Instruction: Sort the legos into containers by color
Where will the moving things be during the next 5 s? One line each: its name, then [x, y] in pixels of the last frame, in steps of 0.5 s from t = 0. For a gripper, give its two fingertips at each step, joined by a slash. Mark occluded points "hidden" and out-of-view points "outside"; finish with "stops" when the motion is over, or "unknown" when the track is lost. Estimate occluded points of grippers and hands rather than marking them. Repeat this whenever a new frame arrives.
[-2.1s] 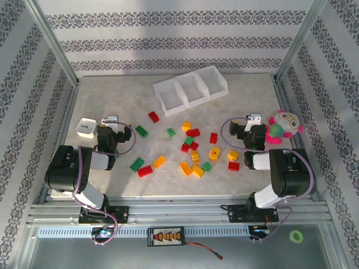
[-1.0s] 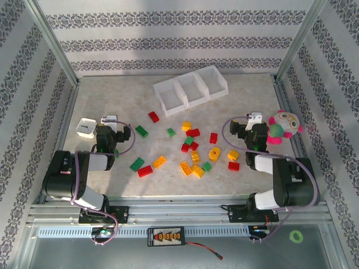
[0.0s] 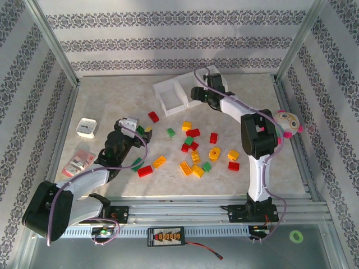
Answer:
white three-compartment tray: [191, 90] [185, 92] [180, 94] [176, 95] stops
red lego brick: [154, 117] [150, 117] [146, 117] [142, 117] [142, 117] [142, 117] [142, 117] [142, 117] hidden hidden hidden
red lego brick: [214, 138] [214, 138] [214, 138] [214, 138] hidden hidden hidden hidden hidden hidden [195, 96]
robot's left gripper: [129, 119]/[149, 126] [127, 121]/[147, 127] [126, 122]/[146, 128] [136, 125]/[154, 134] [150, 129]/[165, 143] [149, 127]/[164, 141] [141, 126]/[159, 135] [129, 126]/[149, 128] [126, 125]/[146, 122] [130, 131]/[146, 124] [137, 132]/[147, 128]
robot's right gripper: [195, 89]/[205, 92] [179, 91]/[185, 93] [164, 95]/[170, 97] [186, 103]/[200, 104] [204, 129]/[221, 131] [208, 133]/[213, 134] [200, 98]/[205, 99] [199, 85]/[203, 86] [194, 84]/[211, 88] [188, 115]/[206, 115] [184, 118]/[202, 118]

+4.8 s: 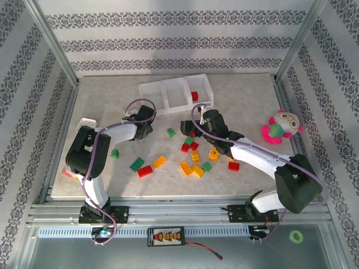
long green lego brick: [141, 131] hidden hidden hidden [148, 101] stops
rounded yellow lego piece: [214, 154] [214, 154] [214, 154] [214, 154] [214, 154] [214, 154] [214, 154] [214, 154] hidden hidden [176, 99]
robot's left gripper: [133, 132]/[145, 126] [140, 131]/[144, 129] [139, 112]/[144, 110] [148, 94]/[153, 92] [145, 93]/[161, 90] [146, 101]/[166, 101] [167, 128]/[181, 143] [167, 132]/[179, 149] [154, 134]/[170, 149] [141, 133]/[161, 141] [133, 139]/[154, 141]
robot's right gripper: [185, 119]/[202, 119] [184, 117]/[201, 118] [183, 117]/[201, 117] [192, 114]/[209, 115] [201, 119]/[220, 121] [208, 132]/[225, 134] [208, 142]/[223, 147] [210, 148]/[217, 150] [191, 114]/[198, 116] [174, 89]/[181, 91] [171, 87]/[182, 89]

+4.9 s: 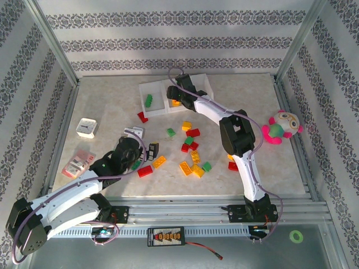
rounded yellow lego piece: [176, 100] [176, 92] stops
long green lego brick: [137, 164] [137, 164] [137, 164] [137, 164] hidden hidden hidden [153, 103] [155, 107] hidden hidden
robot's left gripper: [135, 138]/[155, 142] [123, 145]/[143, 140] [124, 162]/[141, 150] [130, 169]/[144, 157] [134, 166]/[144, 159] [137, 138]/[147, 132] [143, 103]/[154, 99] [147, 97]/[160, 94] [143, 94]/[162, 94] [162, 112]/[174, 123] [172, 125]/[178, 135]
robot's right gripper: [172, 88]/[182, 90] [171, 90]/[186, 92] [176, 113]/[193, 112] [178, 113]/[196, 112] [180, 113]/[197, 112] [183, 113]/[201, 112] [185, 113]/[203, 113] [190, 115]/[208, 115] [192, 115]/[210, 115] stops

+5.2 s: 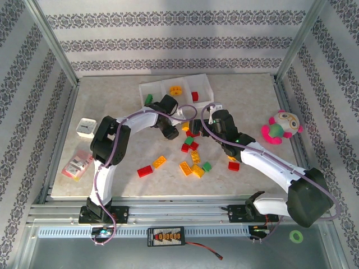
robot's left gripper: [171, 127]/[176, 134] [170, 121]/[173, 125] [153, 89]/[157, 91] [151, 88]/[156, 89] [149, 85]/[160, 87] [144, 93]/[162, 96] [156, 119]/[172, 129] [161, 142]/[173, 158] [163, 142]/[175, 158] [163, 142]/[175, 158] [164, 139]/[176, 155]
robot's right gripper: [194, 117]/[213, 117] [196, 116]/[214, 116] [195, 116]/[214, 116] [195, 116]/[213, 116] [195, 116]/[213, 116] [197, 118]/[216, 118] [200, 124]/[219, 124] [192, 128]/[209, 127] [186, 131]/[203, 128] [189, 129]/[200, 127] [196, 94]/[208, 95]

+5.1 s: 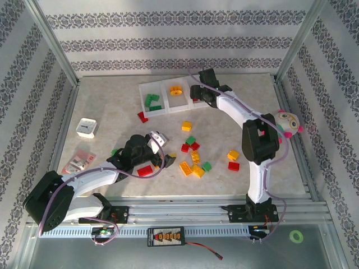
long yellow lego brick: [159, 162] [159, 162] [159, 162] [159, 162] [159, 161] [159, 160] hidden hidden hidden [179, 99] [179, 99]
robot's left gripper: [163, 138]/[176, 153] [160, 138]/[174, 151] [152, 140]/[169, 149] [157, 152]/[169, 160] [160, 158]/[166, 162] [163, 149]/[167, 152] [175, 109]/[180, 111] [175, 90]/[180, 92] [174, 87]/[181, 89] [167, 85]/[184, 90] [155, 111]/[173, 120]
robot's right gripper: [196, 88]/[207, 89] [196, 83]/[209, 86] [198, 88]/[215, 91] [206, 118]/[224, 120] [208, 121]/[225, 124] [207, 118]/[225, 122] [206, 117]/[223, 121] [207, 119]/[224, 123] [207, 119]/[224, 122] [202, 121]/[220, 123] [189, 124]/[207, 124]

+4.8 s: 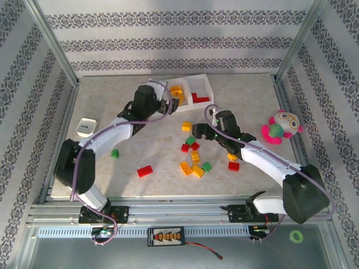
small yellow lego brick: [186, 126] hidden [186, 126] hidden hidden hidden hidden [173, 101] stops
robot's left gripper: [158, 91]/[177, 98] [151, 129]/[168, 141] [149, 135]/[166, 147] [150, 135]/[167, 148] [152, 136]/[168, 149] [152, 136]/[169, 148] [153, 136]/[169, 147] [143, 134]/[163, 141] [115, 138]/[134, 133] [105, 150]/[120, 142] [111, 154]/[123, 148]
robot's right gripper: [196, 123]/[213, 124] [181, 124]/[199, 124] [180, 120]/[195, 122] [182, 121]/[189, 123] [181, 111]/[188, 113] [174, 86]/[180, 87] [176, 86]/[182, 87] [173, 83]/[187, 86] [167, 106]/[185, 101] [159, 120]/[177, 111] [159, 121]/[177, 112]

